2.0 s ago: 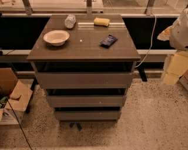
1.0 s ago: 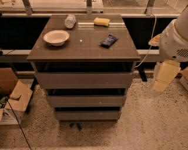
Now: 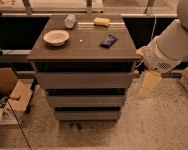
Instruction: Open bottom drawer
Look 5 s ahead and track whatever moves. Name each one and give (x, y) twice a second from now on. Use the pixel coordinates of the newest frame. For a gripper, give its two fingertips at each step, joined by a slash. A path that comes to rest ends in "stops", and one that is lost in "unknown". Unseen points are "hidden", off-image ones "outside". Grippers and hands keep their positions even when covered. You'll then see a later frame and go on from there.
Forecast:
robot gripper with yellow fingers: (137, 52)/(140, 98) (133, 56)/(135, 100) (129, 60)/(130, 103) (125, 65)/(124, 105) (121, 71)/(118, 108) (118, 76)/(113, 110) (116, 77)/(110, 110) (114, 80)/(109, 112) (112, 83)/(107, 114) (112, 88)/(106, 118) (112, 92)/(105, 121)

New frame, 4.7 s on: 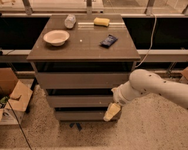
robot gripper with yellow fingers: (112, 90)/(106, 120) (112, 94)/(105, 122) (113, 97)/(104, 123) (113, 100)/(104, 124) (113, 102)/(104, 125) (113, 103)/(103, 126) (111, 104)/(102, 127) (110, 105)/(101, 128) (111, 106)/(102, 128) (111, 107)/(102, 128) (112, 108)/(103, 128)

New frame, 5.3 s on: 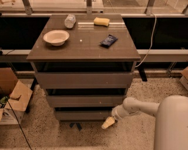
robot gripper with yellow fingers: (112, 109)/(103, 128) (112, 109)/(102, 128) (112, 110)/(102, 129) (112, 112)/(103, 130) (111, 112)/(102, 128) (110, 110)/(102, 126) (109, 110)/(100, 124) (108, 108)/(99, 123) (106, 110)/(99, 122) (104, 113)/(100, 121) (103, 116)/(101, 120)

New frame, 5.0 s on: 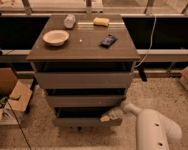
gray cabinet drawer: (87, 117) (87, 117) (87, 117) (87, 117) (87, 117) (87, 120) (87, 122) (87, 121) (87, 121) (87, 122) (87, 124)
robot gripper with yellow fingers: (103, 116)/(101, 120) (102, 114)/(99, 121) (103, 114)/(99, 122) (105, 114)/(100, 123) (107, 114)/(102, 124) (106, 119)/(103, 127) (105, 125)/(103, 133) (108, 123)/(102, 133) (110, 123)/(102, 137) (110, 125)/(103, 140) (111, 128)/(105, 143)

